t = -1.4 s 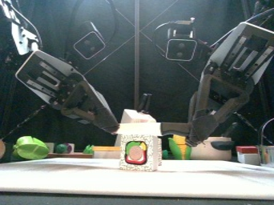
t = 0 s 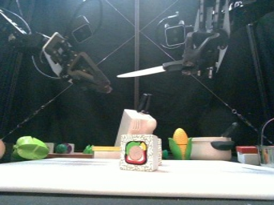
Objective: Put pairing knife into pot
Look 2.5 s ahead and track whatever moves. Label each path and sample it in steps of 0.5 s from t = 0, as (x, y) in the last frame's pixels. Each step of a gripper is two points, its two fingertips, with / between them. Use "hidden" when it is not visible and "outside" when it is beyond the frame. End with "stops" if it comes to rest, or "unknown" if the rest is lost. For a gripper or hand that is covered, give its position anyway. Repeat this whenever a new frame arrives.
paring knife: (155, 70) (176, 78) (194, 91) (214, 115) (217, 128) (214, 137)
left gripper: (111, 89)/(108, 91) (103, 86)/(100, 89) (98, 86)/(95, 88) (98, 87)/(94, 89) (97, 92)/(93, 95) (98, 94)/(94, 96)
right gripper: (187, 73)/(184, 72) (203, 74)/(200, 74) (217, 81)/(214, 81) (232, 104)/(228, 103) (232, 120)/(227, 119) (233, 119)/(225, 119)

